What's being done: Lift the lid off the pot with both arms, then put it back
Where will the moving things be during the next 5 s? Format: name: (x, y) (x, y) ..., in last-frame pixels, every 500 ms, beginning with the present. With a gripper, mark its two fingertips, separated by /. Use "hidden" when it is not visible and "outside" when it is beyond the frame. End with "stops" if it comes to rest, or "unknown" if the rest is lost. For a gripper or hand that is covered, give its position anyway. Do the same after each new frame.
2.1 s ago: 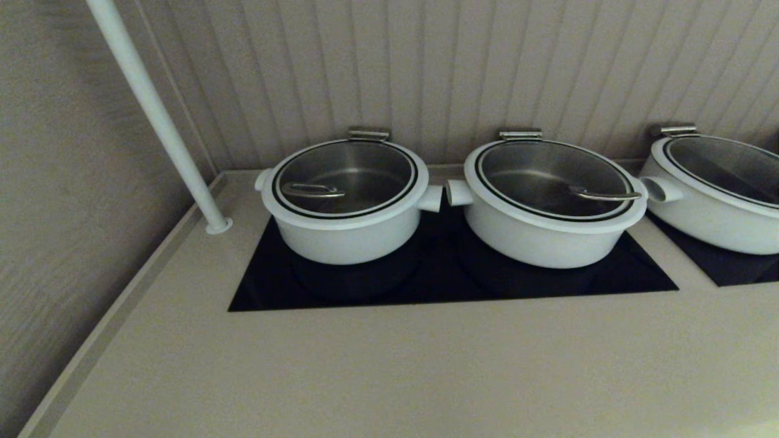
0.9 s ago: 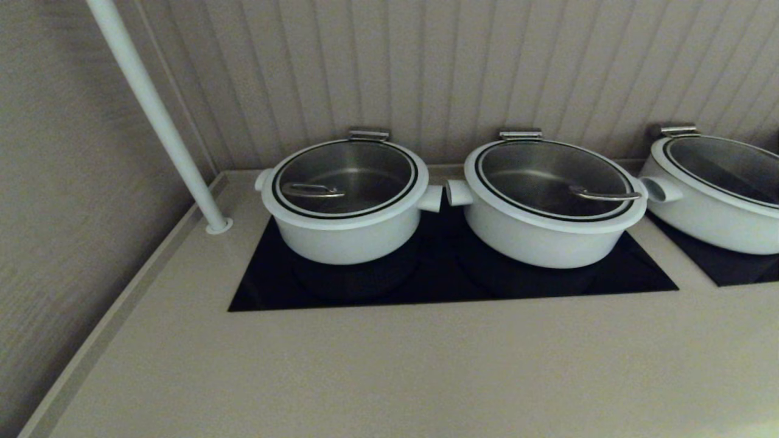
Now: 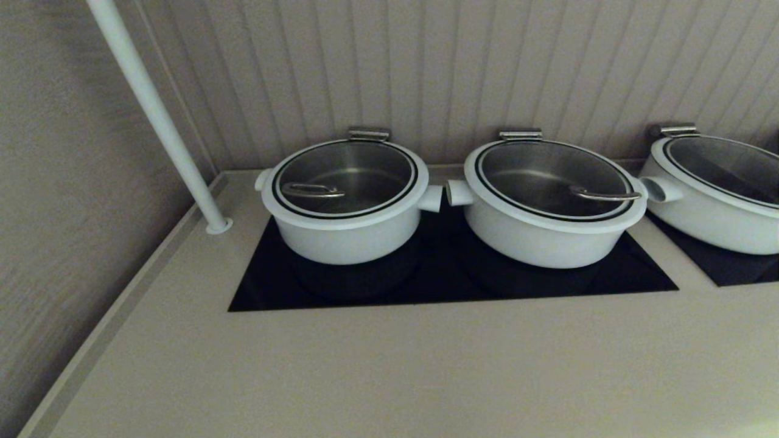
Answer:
robot's left gripper: outside outside (74, 340)/(76, 343) (155, 286)/(156, 288) (209, 260)/(211, 261) (232, 263)/(234, 265) (237, 265)/(238, 267) (253, 267)/(255, 268) stops

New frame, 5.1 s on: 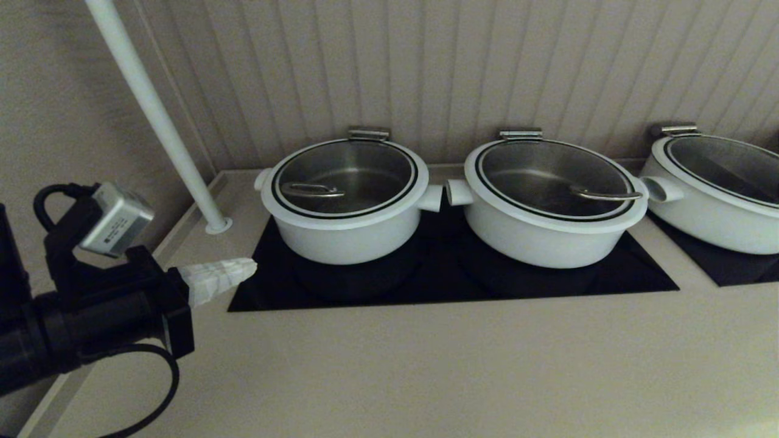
robot's left gripper: (255, 262)/(257, 263) (254, 261)/(255, 263) (255, 257)/(257, 258) (265, 252)/(266, 253) (286, 234)/(288, 236) (311, 233)/(312, 234) (317, 232)/(318, 233) (322, 236)/(323, 237) (322, 223)/(323, 223) (319, 216)/(320, 217) (314, 210)/(316, 211)

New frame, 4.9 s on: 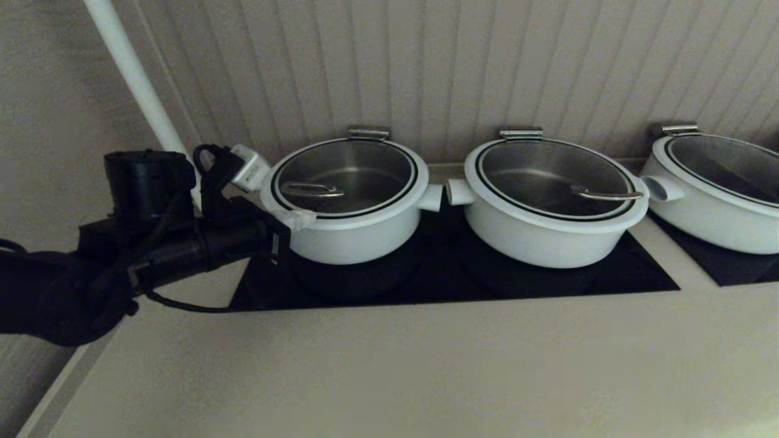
glass pot lid with white rim and metal handle: (346, 180) (346, 180) (346, 180) (346, 176) (345, 173) (345, 170) (344, 167) stops
robot's left gripper: (315, 213)/(316, 214) (317, 205)/(318, 206) (321, 195)/(322, 196) (323, 184)/(325, 185) (321, 163)/(322, 164) (322, 163)/(323, 163) (324, 161)/(326, 162) (325, 150)/(326, 151) stops
robot's right gripper: outside outside outside outside outside outside outside outside outside outside (719, 298)/(721, 296)

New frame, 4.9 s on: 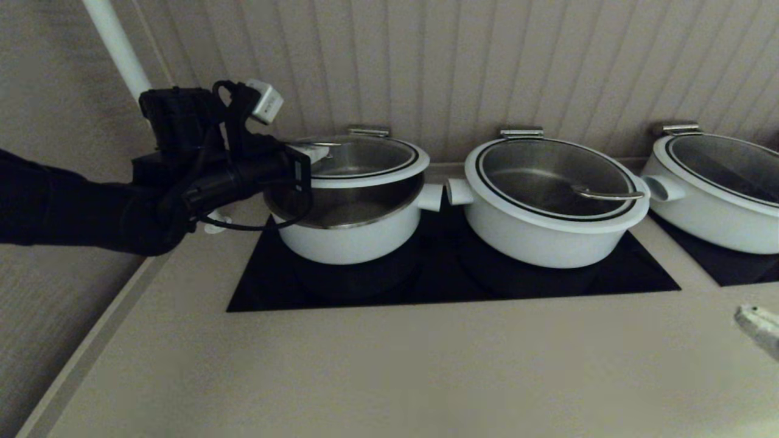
robot's right gripper: (728, 304)/(730, 302) (656, 277)/(658, 275) (578, 257)/(579, 254) (520, 235)/(521, 233) (477, 230)/(478, 228) (441, 211)/(442, 209) (420, 209)/(421, 208) (404, 213)/(405, 211) (399, 204)/(401, 202) (404, 191)/(405, 189) (401, 184)/(403, 182)

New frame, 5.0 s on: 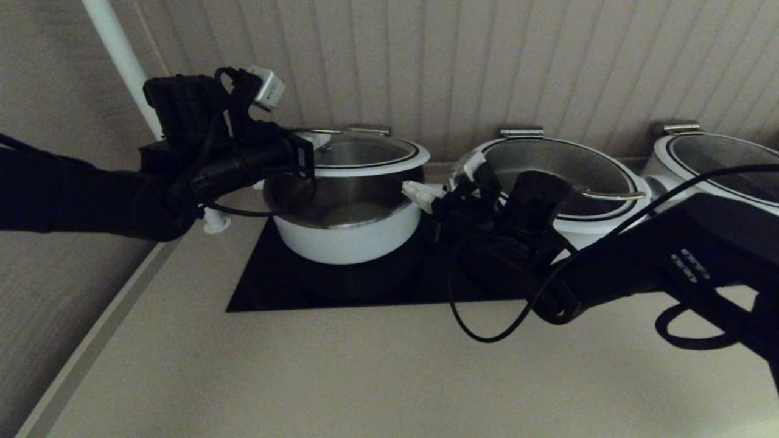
robot's left gripper: (327, 130)/(329, 131) (326, 128)/(328, 129) (326, 128)/(327, 129) (325, 130)/(327, 130) (321, 140)/(323, 140) (319, 151)/(320, 152) (315, 147)/(317, 147) (307, 144)/(309, 145) (291, 157)/(293, 158) (282, 172)/(284, 173) (282, 185)/(284, 186)
robot's right gripper: (401, 184)/(403, 182) (402, 185)/(403, 184) (402, 178)/(404, 177) (401, 175)/(402, 174) (403, 171)/(404, 170) (404, 164)/(405, 163) (404, 163)/(406, 162) (406, 162)/(407, 161) (406, 160)/(407, 159) (406, 157)/(407, 156) (407, 150)/(408, 149)

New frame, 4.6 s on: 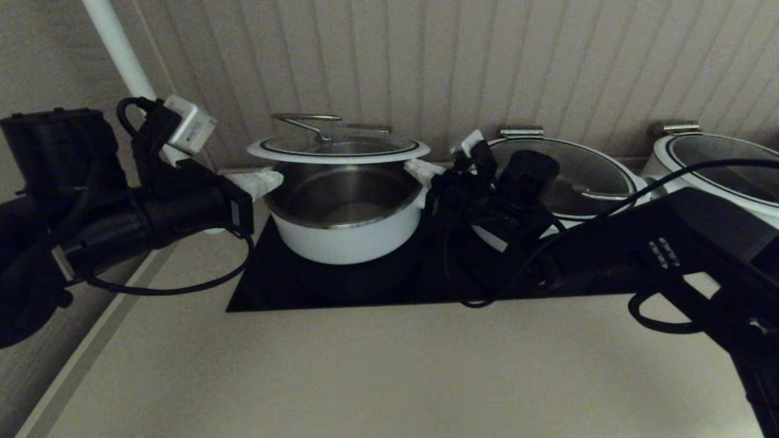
robot's left gripper: (281, 174)/(282, 175) (284, 186)/(286, 187) (298, 170)/(300, 171) (307, 167)/(309, 168) (309, 161)/(310, 162) (309, 153)/(311, 153) (308, 151)/(310, 151) (308, 149)/(310, 149) (308, 145)/(309, 145) stops
robot's right gripper: (406, 156)/(407, 155) (407, 150)/(408, 149) (406, 151)/(408, 150) (406, 150)/(408, 149) (406, 150)/(408, 149) (407, 151)/(408, 150) (408, 162)/(410, 161) (409, 174)/(411, 172) (419, 186)/(420, 185) (438, 194)/(440, 193) (473, 206)/(475, 204)

